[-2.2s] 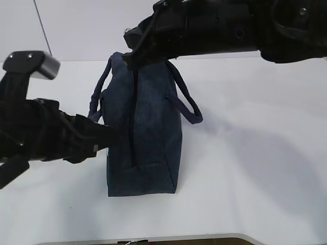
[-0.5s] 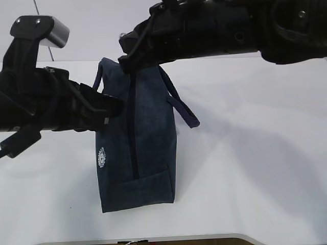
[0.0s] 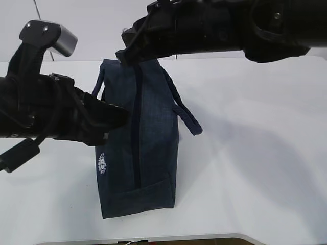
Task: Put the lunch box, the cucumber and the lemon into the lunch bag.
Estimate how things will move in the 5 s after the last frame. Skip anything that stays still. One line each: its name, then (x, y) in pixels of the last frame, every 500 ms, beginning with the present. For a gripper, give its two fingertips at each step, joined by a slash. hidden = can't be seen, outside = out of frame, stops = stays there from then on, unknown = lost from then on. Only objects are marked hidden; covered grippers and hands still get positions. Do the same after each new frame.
navy blue lunch bag: (137, 138) (136, 141) (136, 142) (135, 139) (134, 136) (134, 136) (133, 137) (121, 140) (93, 144) (83, 148) (80, 151)
robot's left gripper: (130, 114)/(131, 114) (127, 125)/(127, 126) (126, 131)/(126, 131) (121, 130)/(125, 131) (86, 90)/(99, 84) (96, 84)/(111, 72) (120, 93)/(133, 83) (108, 104)/(109, 104) (83, 101)/(83, 101) (74, 108)/(74, 109) (71, 111)/(71, 111)
robot's right gripper: (127, 38)/(128, 38) (125, 43)/(125, 43) (123, 48)/(124, 47) (126, 45)/(127, 45) (131, 43)/(131, 43) (131, 43)/(131, 43) (128, 45)/(128, 45) (127, 47)/(127, 47) (124, 49)/(124, 49) (124, 54)/(124, 54) (126, 63)/(126, 63)

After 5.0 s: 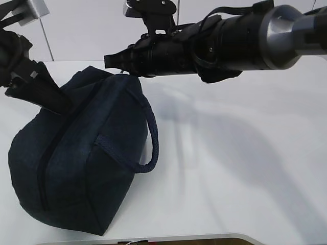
navy blue lunch bag: (80, 151) (78, 153) (76, 154) (76, 154) (77, 153) (77, 152) (76, 151) (72, 151) (68, 151) (68, 150) (70, 147)
robot's left gripper: (71, 111)/(71, 111) (70, 109)/(70, 109) (67, 115)/(67, 115) (57, 110)/(64, 111) (54, 75)/(69, 73) (80, 96)/(95, 92) (89, 99)/(89, 99) (86, 93)/(86, 93) (85, 93)/(85, 93) (82, 95)/(82, 95) (78, 87)/(84, 87)
robot's right gripper: (126, 63)/(126, 63) (136, 65)/(137, 65) (132, 67)/(132, 67) (128, 67)/(129, 67) (128, 67)/(129, 67) (128, 67)/(128, 67) (128, 67)/(129, 67) (133, 80)/(134, 80) (133, 90)/(133, 90) (132, 74)/(132, 74) (130, 44)/(133, 43)

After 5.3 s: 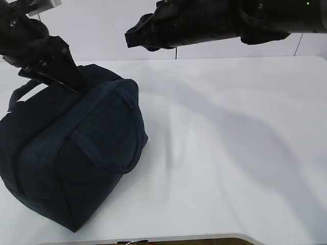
robot's left gripper: (74, 87)/(88, 87) (44, 85)/(58, 87) outside/(10, 40) outside stops
robot's right gripper: (129, 37)/(133, 36) (112, 18)/(124, 14) outside outside outside outside outside outside outside outside outside

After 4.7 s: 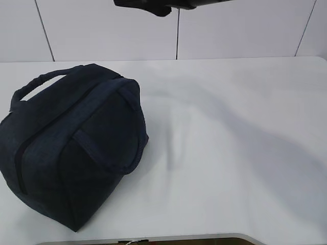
robot's right gripper: outside outside outside outside outside outside outside (178, 16)/(190, 8) (177, 19)/(189, 11) (180, 21)/(191, 13) (180, 21)/(191, 13)

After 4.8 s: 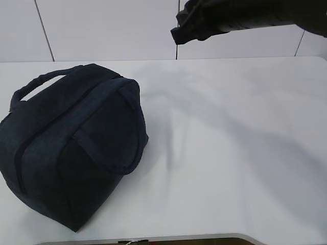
robot's right gripper: (180, 21)/(191, 13) (180, 21)/(191, 13) (180, 19)/(192, 11) (176, 18)/(188, 11) (175, 43)/(186, 35) (176, 48)/(187, 40) (203, 40)/(216, 31) (237, 36)/(252, 29) (309, 34)/(323, 26) outside outside

